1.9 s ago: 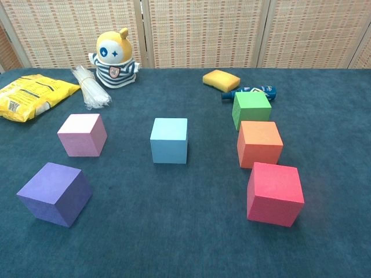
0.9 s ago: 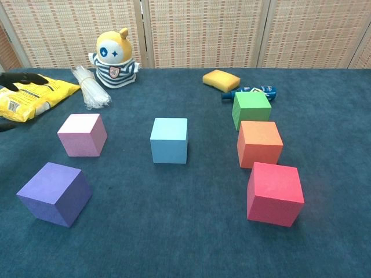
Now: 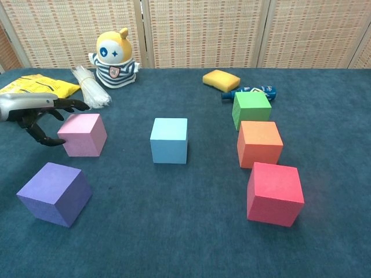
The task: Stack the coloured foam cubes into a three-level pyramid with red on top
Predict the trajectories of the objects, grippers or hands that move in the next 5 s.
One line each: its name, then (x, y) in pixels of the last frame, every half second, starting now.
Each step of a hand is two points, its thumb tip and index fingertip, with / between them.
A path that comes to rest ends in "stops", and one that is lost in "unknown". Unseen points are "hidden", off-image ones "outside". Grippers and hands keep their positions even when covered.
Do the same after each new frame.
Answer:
pink foam cube: (83, 135) (92, 130) (118, 134) (129, 137) (134, 139) (138, 139) stops
left robot hand: (65, 141)/(89, 108) (81, 134)/(98, 109) (107, 138)/(125, 113) (120, 142)/(136, 116) (125, 144)/(141, 118) (130, 144)/(146, 118) (132, 146)/(149, 117) (122, 146)/(143, 108) (77, 121)/(99, 78) (41, 106)/(63, 61) (34, 106)/(55, 60)
right robot hand: outside outside outside outside outside outside outside outside outside (318, 150)/(286, 101) (281, 153)/(259, 117)

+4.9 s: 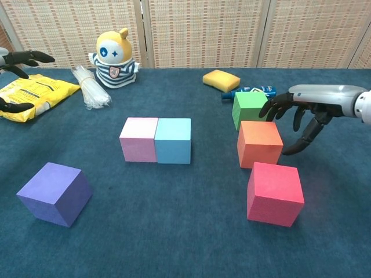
orange foam cube: (259, 144) (259, 144) (243, 139) (222, 137) (211, 140) (207, 141) stops
left robot hand: (34, 105)/(55, 60) (33, 106)/(54, 61) (30, 104)/(50, 59) (25, 103)/(46, 58) (24, 105)/(45, 60) (24, 106)/(44, 61) (23, 107)/(44, 62) (27, 106)/(49, 62) (41, 105)/(64, 63) (87, 107)/(109, 70) (114, 125)/(137, 93)
right robot hand: (283, 153)/(260, 116) (274, 155)/(258, 120) (254, 150)/(241, 116) (232, 146)/(220, 114) (220, 149)/(209, 117) (214, 151)/(204, 119) (213, 151)/(203, 118) (213, 153)/(199, 113) (227, 142)/(207, 92) (303, 84)/(281, 17) (358, 84)/(334, 10)

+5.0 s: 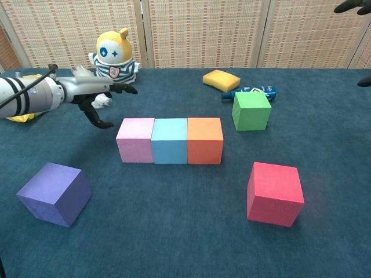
pink foam cube: (136, 140) (143, 140) stops
light blue foam cube: (170, 141) (177, 141) stops
orange foam cube: (205, 141) (212, 142) stops
purple foam cube: (56, 194) (56, 194) (56, 194) (56, 194) (56, 194) (56, 194) (56, 194) (75, 143) (118, 93) (153, 109) (156, 112)
left robot hand: (114, 125)/(137, 93) (129, 126)/(154, 96) (118, 117)/(142, 85) (67, 112)/(94, 79) (22, 163)/(65, 125) (2, 196)/(58, 147) (27, 206)/(73, 164) (54, 152)/(82, 115) (103, 98)/(120, 67) (143, 112)/(157, 85) (146, 115)/(161, 87)
right robot hand: (358, 84)/(334, 10) (369, 86)/(349, 15) (370, 88)/(359, 17) outside outside outside outside outside outside outside outside

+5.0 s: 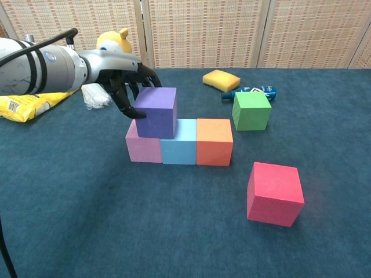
green foam cube: (251, 111) (251, 111) (251, 111) (251, 111) (251, 111) (251, 111) (251, 111) (251, 111) (251, 106) (249, 94) (238, 85)
left robot hand: (146, 115)/(161, 87) (147, 116)/(163, 89) (149, 115)/(165, 88) (150, 118)/(165, 90) (147, 117)/(166, 84) (132, 109)/(154, 70) (69, 85)/(87, 40) (28, 87)/(45, 41) (16, 86)/(32, 38) (2, 83)/(18, 34) (0, 88)/(15, 39)
right robot hand: outside outside outside outside outside outside (337, 97)/(322, 47) (275, 111)/(257, 74) (262, 111)/(250, 81) (258, 103)/(250, 73) (248, 93)/(241, 60)

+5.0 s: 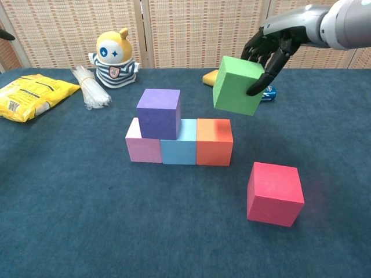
green foam cube: (238, 85) (210, 102) (205, 107) (201, 111) (201, 114) (199, 115) stops
left robot hand: (0, 88)/(15, 39) (0, 91)/(9, 42) (0, 93)/(7, 43) stops
right robot hand: (248, 93)/(241, 60) (216, 110)/(212, 78) (210, 115)/(206, 83) (206, 120)/(202, 87) (205, 122)/(202, 89) (204, 123)/(201, 90) (204, 124)/(201, 91) (203, 124)/(199, 91) (205, 127)/(197, 90) (207, 129)/(195, 81) (278, 107)/(256, 51)

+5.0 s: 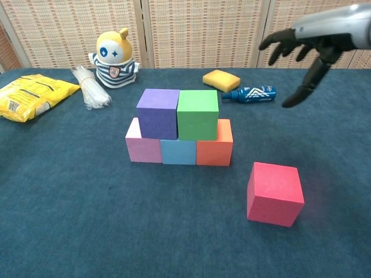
red foam cube: (274, 193) (274, 193) (274, 193) (274, 192) (279, 147) (234, 71) (193, 65) (181, 75) (175, 80) stops
left robot hand: (0, 95)/(6, 46) (0, 96)/(6, 46) (0, 96)/(6, 47) (0, 96)/(7, 47) (0, 97)/(8, 48) (0, 100)/(6, 51) (0, 105)/(5, 57) (0, 108)/(3, 60) stops
right robot hand: (283, 105)/(260, 49) (328, 189)/(285, 124) (302, 204)/(270, 145) (283, 214)/(260, 159) (289, 166)/(267, 112) (245, 85)/(225, 36) (201, 74)/(188, 35) (187, 84)/(177, 47) (180, 90)/(171, 53) stops

